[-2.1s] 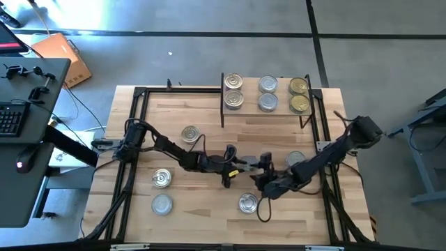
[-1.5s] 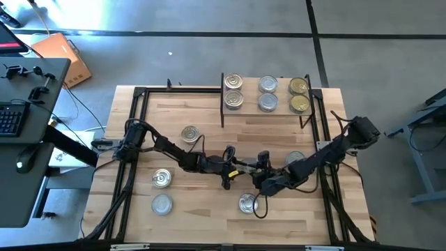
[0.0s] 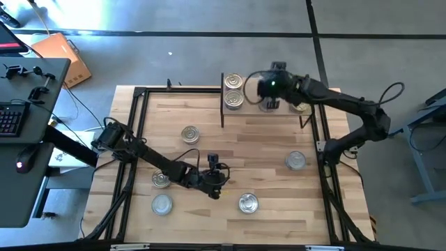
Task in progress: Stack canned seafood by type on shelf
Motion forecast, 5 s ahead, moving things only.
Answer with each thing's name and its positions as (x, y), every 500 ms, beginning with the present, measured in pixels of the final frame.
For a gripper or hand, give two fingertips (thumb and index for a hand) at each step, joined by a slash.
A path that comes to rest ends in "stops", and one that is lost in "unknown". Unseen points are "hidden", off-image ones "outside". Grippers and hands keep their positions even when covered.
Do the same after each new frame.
robot's left gripper: (230, 168)/(230, 177) (230, 168)/(230, 177) (230, 168)/(230, 177) (230, 168)/(230, 177) (230, 168)/(230, 177) (229, 169)/(229, 177) (228, 169)/(228, 178) (231, 172)/(231, 181) (226, 173)/(226, 182) (204, 159)/(205, 168) (188, 139)/(190, 143)
robot's right gripper: (265, 85)/(266, 79) (266, 80)/(267, 75) (264, 85)/(266, 77) (265, 88)/(267, 77) (263, 89)/(266, 77) (256, 115)/(258, 103) (243, 158)/(244, 146) (240, 180)/(243, 168) (229, 184)/(232, 173) (222, 184)/(225, 173) (222, 184)/(225, 173)

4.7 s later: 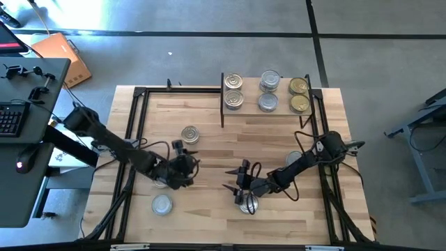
silver can with purple label: (190, 135) (190, 135) (195, 146) (201, 157) (201, 157) (202, 155) (202, 158) (203, 164) (208, 167) (211, 167) (212, 168)
robot's left gripper: (199, 152)/(201, 159) (184, 133)/(186, 137) (201, 153)/(202, 156) (198, 161)/(198, 165) (196, 163)/(193, 169) (197, 158)/(195, 164) (199, 160)/(198, 163) (203, 170)/(203, 171) (208, 171)/(208, 171) (209, 171)/(209, 171) (212, 170)/(212, 170)
robot's right gripper: (223, 184)/(225, 173) (222, 183)/(225, 172) (222, 182)/(224, 171) (221, 183)/(224, 171) (221, 181)/(224, 170) (221, 183)/(223, 172) (221, 188)/(222, 176) (222, 188)/(221, 176) (220, 183)/(219, 171) (218, 175)/(215, 163) (216, 174)/(215, 165)

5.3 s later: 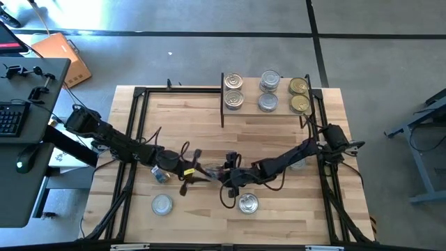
silver can with purple label: (213, 170) (213, 172) (212, 174) (214, 169) (222, 131) (231, 93) (236, 78) stops
hand on the left: outside outside outside outside outside (208, 249)/(207, 235) (210, 247)/(208, 233) (209, 247)/(206, 231) (202, 248)/(201, 227) (197, 247)/(196, 225) (195, 247)/(195, 225)
robot's left gripper: (212, 177)/(211, 180) (217, 168)/(214, 180) (218, 167)/(215, 176) (220, 170)/(218, 177) (236, 101)/(236, 109) (232, 68)/(233, 77) (235, 73)/(235, 82) (234, 72)/(234, 83) (230, 66)/(231, 80) (225, 67)/(225, 80) (224, 68)/(224, 81)
robot's right gripper: (217, 178)/(217, 170) (218, 177)/(219, 169) (219, 176)/(219, 168) (240, 177)/(243, 165) (250, 177)/(256, 167) stops

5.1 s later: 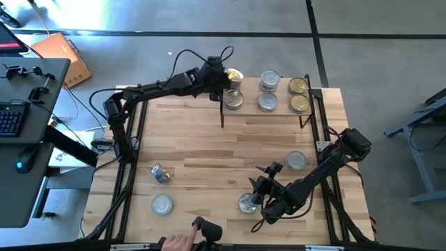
silver can with blue label: (160, 174) (160, 174) (160, 174) (160, 174) hidden (160, 174) hidden hidden hidden (205, 153) (228, 106)
robot's left gripper: (224, 68)/(224, 81) (222, 67)/(222, 81) (215, 62)/(217, 77) (187, 105)/(187, 117) (153, 169)/(148, 180) (147, 165)/(142, 176) (161, 164)/(153, 176) (166, 169)/(155, 177) (170, 170)/(165, 176) (213, 153)/(210, 160) (226, 98)/(226, 105)
robot's right gripper: (250, 178)/(256, 167) (249, 178)/(255, 167) (249, 178)/(255, 167) (241, 180)/(246, 169) (235, 176)/(240, 165) (234, 177)/(239, 166) (234, 179)/(238, 168) (234, 179)/(238, 168) (235, 181)/(239, 170) (236, 185)/(240, 173) (236, 184)/(240, 173)

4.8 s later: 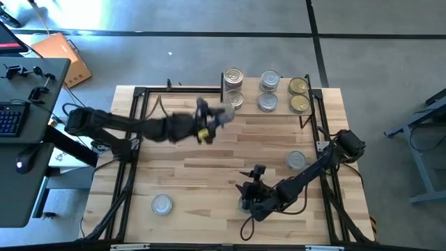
silver can with blue label: (224, 114) (233, 95) stops
robot's left gripper: (225, 112)/(225, 119) (232, 91)/(233, 98) (234, 91)/(233, 101) (235, 89)/(233, 103) (232, 88)/(231, 103) (230, 86)/(229, 101) (227, 86)/(226, 101) (226, 88)/(225, 103) (227, 85)/(226, 101) stops

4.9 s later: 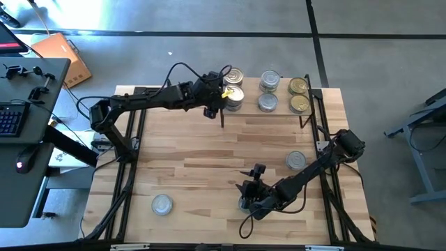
grey-lidded can: (295, 161) (295, 161) (295, 161) (295, 161) (295, 161) (295, 161) (295, 161) (295, 161) (289, 164) (280, 168) (271, 172)
robot's left gripper: (226, 85)/(223, 99) (223, 82)/(222, 97) (206, 82)/(209, 97) (208, 119)/(210, 133) (206, 158)/(208, 173) (202, 164)/(204, 180) (203, 165)/(205, 180) (206, 161)/(209, 176) stops
robot's right gripper: (236, 184)/(240, 172) (236, 184)/(240, 172) (246, 186)/(250, 174) (273, 200)/(275, 187) (260, 215)/(259, 202) (258, 200)/(259, 186) (286, 181)/(291, 169) (287, 168)/(293, 159) (289, 163)/(293, 157) (285, 167)/(286, 167) (270, 178)/(270, 178)

